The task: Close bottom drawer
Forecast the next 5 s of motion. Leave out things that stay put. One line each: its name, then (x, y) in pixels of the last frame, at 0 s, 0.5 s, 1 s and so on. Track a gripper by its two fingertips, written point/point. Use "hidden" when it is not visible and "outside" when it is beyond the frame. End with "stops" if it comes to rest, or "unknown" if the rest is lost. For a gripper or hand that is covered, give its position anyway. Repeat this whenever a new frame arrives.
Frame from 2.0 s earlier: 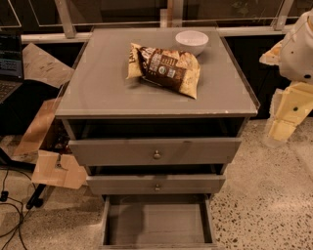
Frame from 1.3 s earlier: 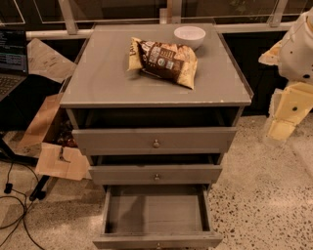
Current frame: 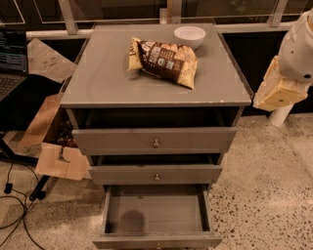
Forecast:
robot gripper with yellow fingers: (255, 106)/(255, 101) (254, 108)/(254, 104) (251, 120)/(251, 116) (238, 133)/(239, 129) (228, 145)/(229, 141) (223, 156)/(224, 153) (219, 165)/(220, 162) (215, 181)/(216, 178) (210, 195)/(211, 192) stops

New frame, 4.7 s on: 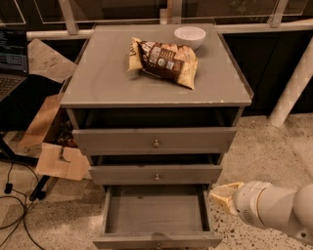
robot gripper with yellow fingers: (210, 194)/(211, 191) (208, 197)/(209, 194) (206, 207)/(207, 204) (204, 220)/(206, 217) (204, 230)/(206, 228) (204, 237)/(206, 235) (204, 241)/(205, 238) (204, 242)/(205, 239) (202, 246)/(203, 243) (200, 248)/(201, 247) (200, 248)/(201, 248)

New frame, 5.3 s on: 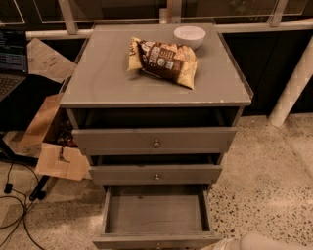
grey wooden drawer with round knob: (157, 217) (157, 217) (157, 217) (157, 217) (157, 216) (157, 213) (157, 208) (157, 206) (157, 204) (157, 202) (157, 201)
robot gripper with yellow fingers: (200, 248)/(201, 248) (201, 248)/(202, 248) (200, 248)/(201, 248) (202, 248)/(203, 245) (204, 243)/(205, 240) (202, 237)/(203, 234) (198, 230)/(199, 228) (197, 226)/(198, 223) (196, 221)/(198, 218) (196, 218)/(197, 215) (195, 216)/(197, 213)

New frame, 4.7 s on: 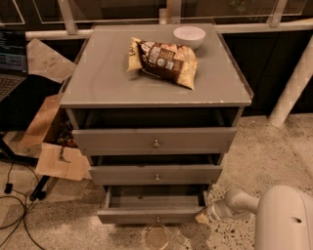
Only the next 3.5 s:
grey wooden drawer with round knob: (157, 202) (157, 200) (157, 198) (157, 196) (156, 194) (156, 192) stops
robot gripper with yellow fingers: (196, 218)/(197, 215) (195, 215)/(197, 212) (195, 211)/(196, 208) (194, 206)/(196, 204) (193, 201)/(195, 199) (193, 198)/(194, 196) (192, 197)/(194, 194) (191, 195)/(193, 192)

